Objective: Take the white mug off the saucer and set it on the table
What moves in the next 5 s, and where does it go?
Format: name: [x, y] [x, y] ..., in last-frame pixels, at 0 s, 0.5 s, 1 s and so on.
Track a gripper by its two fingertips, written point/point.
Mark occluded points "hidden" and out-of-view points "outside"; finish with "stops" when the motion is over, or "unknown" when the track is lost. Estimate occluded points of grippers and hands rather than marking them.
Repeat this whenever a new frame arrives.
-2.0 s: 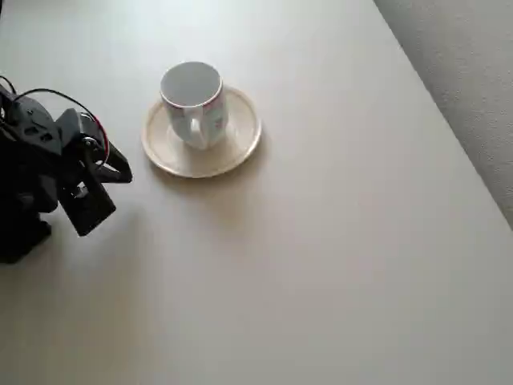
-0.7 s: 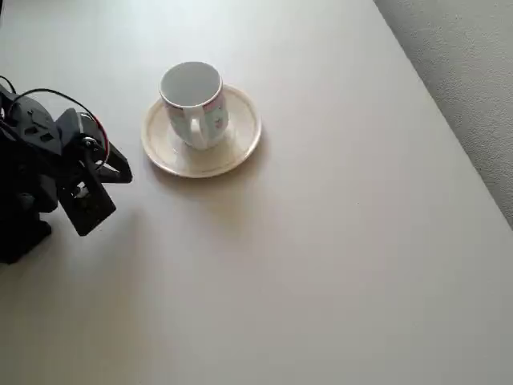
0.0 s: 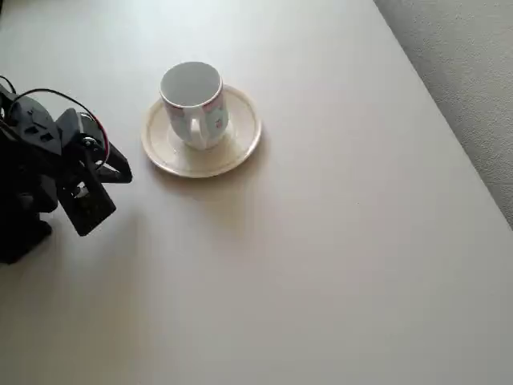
white patterned mug: [194, 105] [194, 105] [194, 105] [194, 105] [194, 105] [197, 104] [189, 108] [184, 77] [195, 112] [206, 187] [204, 220]
black robot gripper: [131, 177]/[129, 181] [139, 178]/[137, 183] [147, 102]/[125, 123] [169, 95]/[145, 117] [195, 105]/[172, 124] [191, 115]/[178, 127] [177, 119]/[172, 124] [167, 87]/[162, 91] [175, 119]/[170, 124] [186, 192]/[181, 197] [192, 223]/[183, 231]

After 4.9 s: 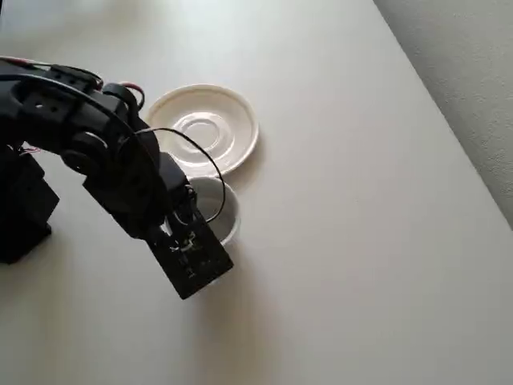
white patterned mug: [204, 221] [204, 213] [205, 205] [208, 201] stops
black robot gripper: [188, 225]/[183, 230] [208, 216]/[186, 234] [208, 164]/[178, 192] [184, 105]/[159, 133] [165, 132]/[148, 151] [147, 158]/[137, 169] [135, 174]/[131, 180] stops

